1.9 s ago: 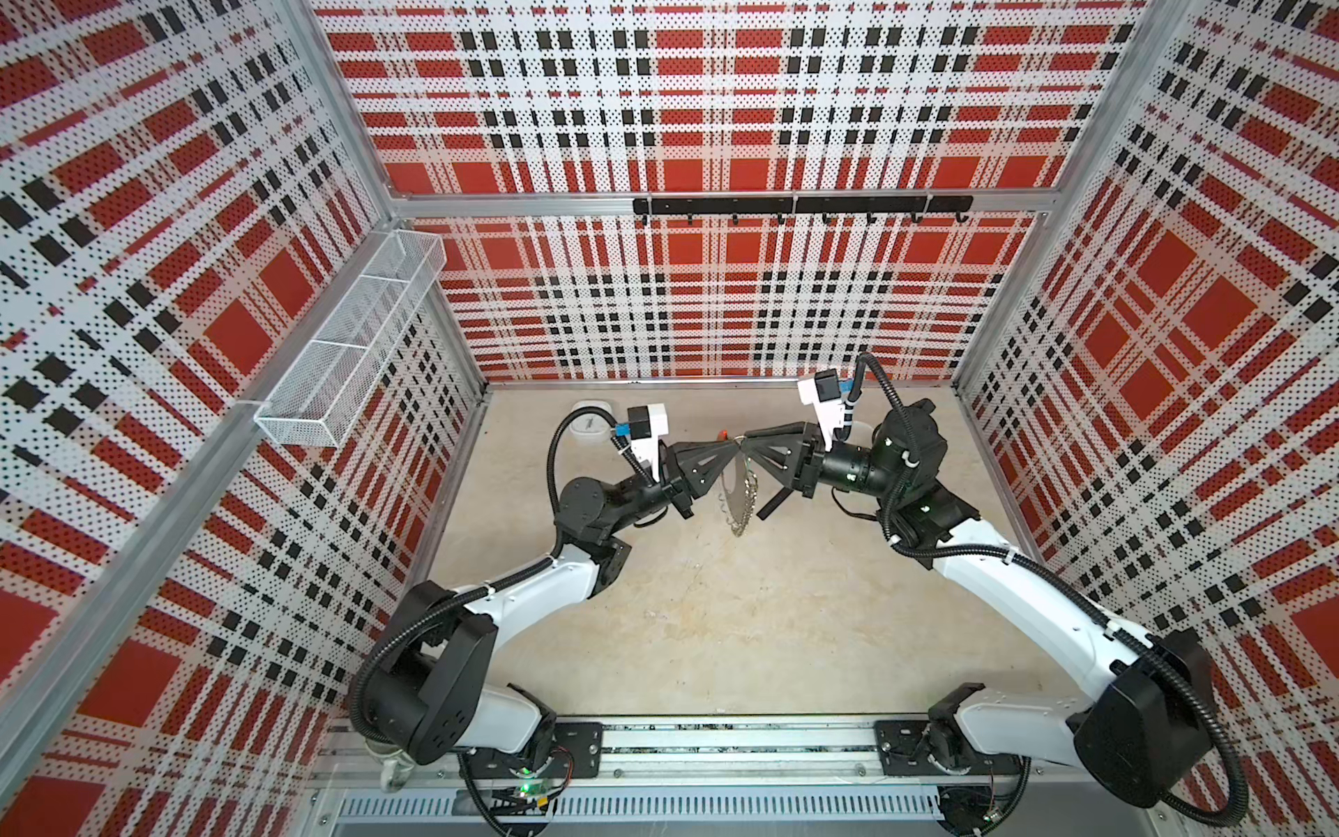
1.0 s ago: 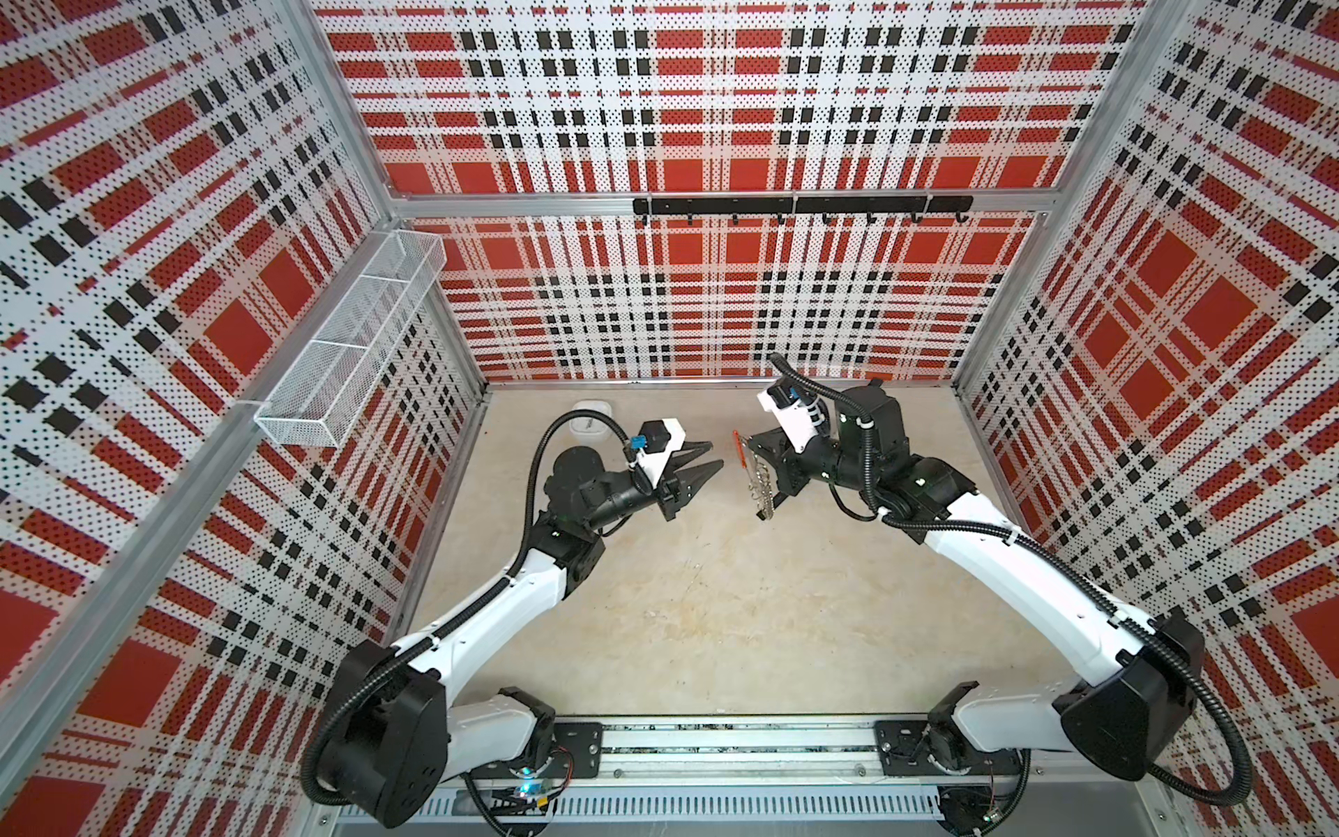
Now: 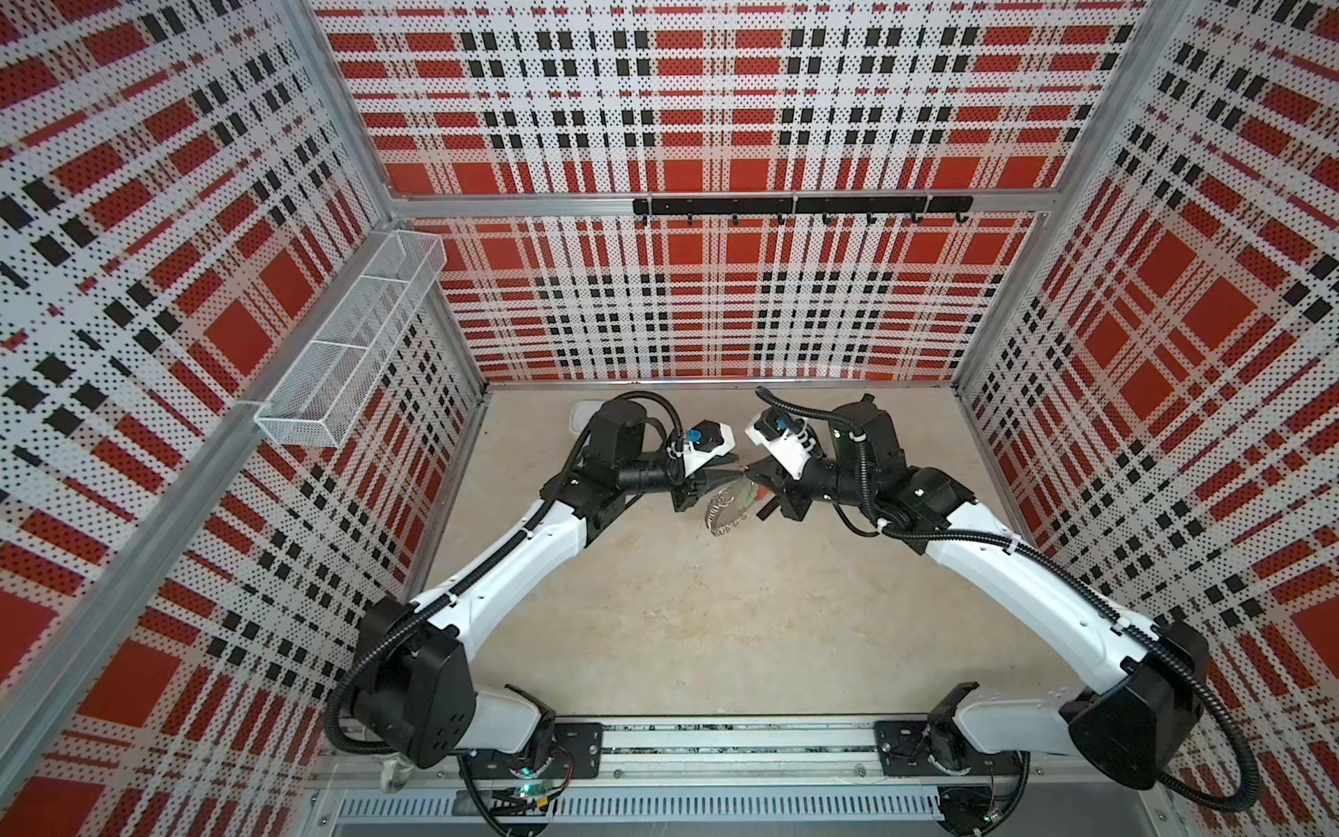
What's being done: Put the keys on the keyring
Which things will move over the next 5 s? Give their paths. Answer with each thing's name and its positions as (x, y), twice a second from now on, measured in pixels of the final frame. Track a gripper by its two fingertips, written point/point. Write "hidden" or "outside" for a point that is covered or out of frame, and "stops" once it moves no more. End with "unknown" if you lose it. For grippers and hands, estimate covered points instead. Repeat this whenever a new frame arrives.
robot's right gripper: (747, 472)/(747, 471) (747, 472)/(748, 470) (747, 475)/(748, 473) (747, 476)/(748, 474) (744, 475)/(745, 473) (744, 471)/(744, 470) (744, 468)/(745, 467) (734, 474)/(750, 451) (757, 448)/(764, 436) (754, 448)/(756, 439) (752, 439)/(753, 430)

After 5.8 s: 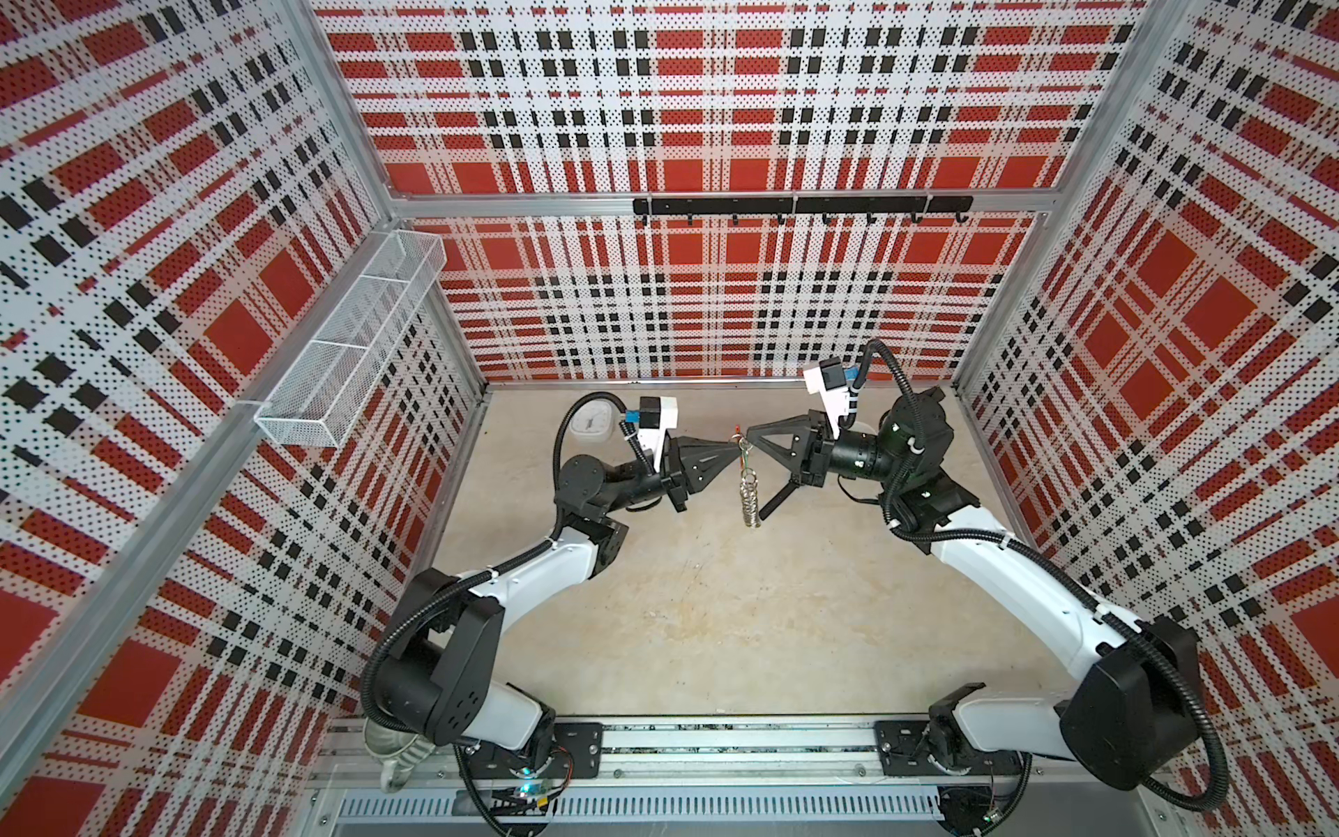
robot's right gripper: (748, 435)/(748, 434) (746, 448)/(747, 446) (755, 440)/(759, 433) (742, 450)/(745, 443) (743, 443)/(743, 442) (748, 444)/(749, 443) (744, 458)/(745, 457) (742, 460)/(743, 458) (738, 464)/(738, 463) (739, 461)/(740, 460) (759, 445)/(771, 432)

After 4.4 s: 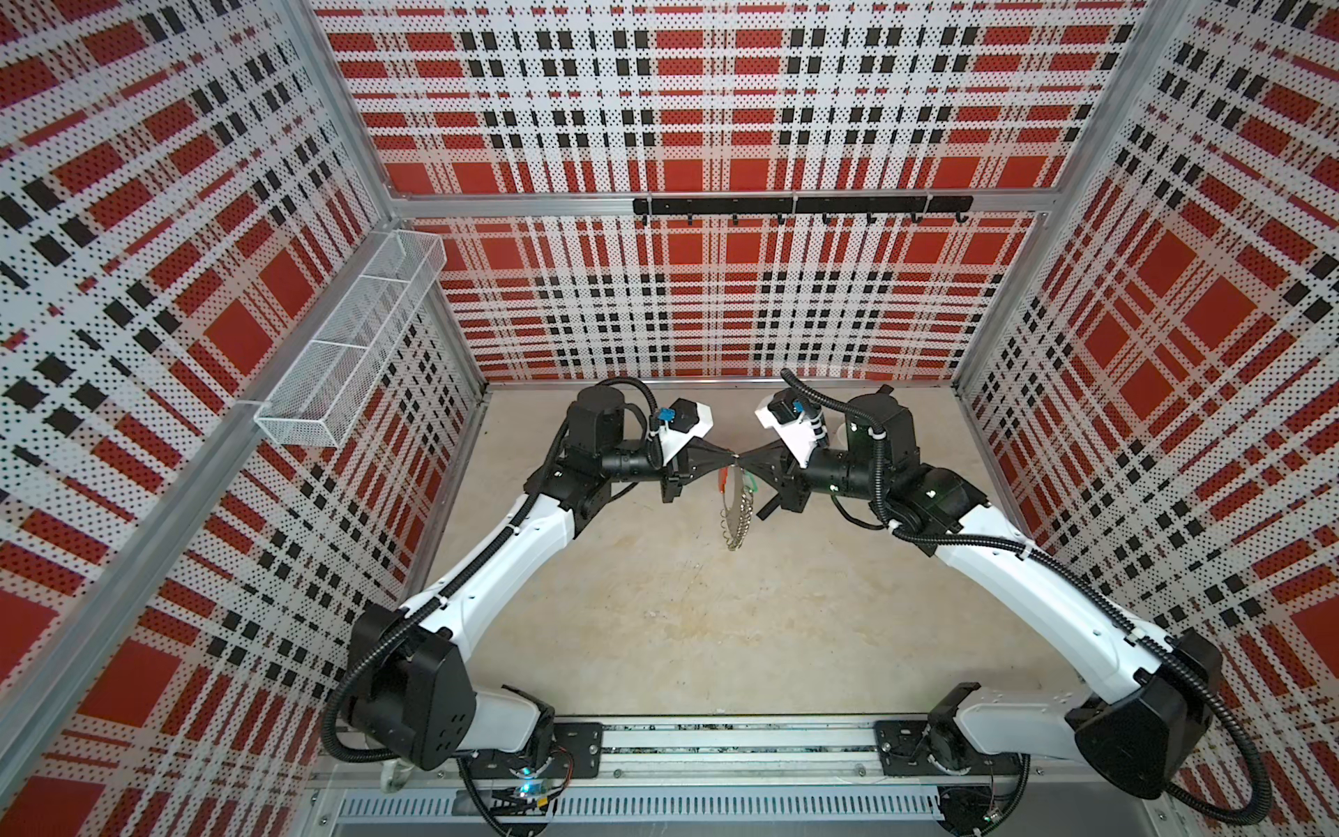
small green key: (751, 483) (757, 488) (751, 471) (751, 460) (757, 454) (757, 442) (757, 466) (766, 483) (778, 477) stops
robot's left gripper: (733, 459)/(734, 460) (732, 463)/(732, 463) (730, 444)/(730, 444) (730, 436)/(730, 437) (733, 436)/(733, 436) (733, 439)/(733, 439) (734, 448)/(734, 448) (735, 483)/(735, 483) (731, 476)/(733, 477) (666, 460)/(711, 476) (547, 467)/(603, 466)
robot's right gripper: (739, 461)/(739, 460) (759, 443)/(772, 430) (741, 453)/(744, 446) (725, 456)/(726, 453) (723, 453)/(725, 452) (751, 443)/(753, 442) (770, 450)/(799, 433) (870, 474)/(907, 481) (900, 491)/(941, 509) (922, 485)/(981, 505) (890, 499)/(944, 509)

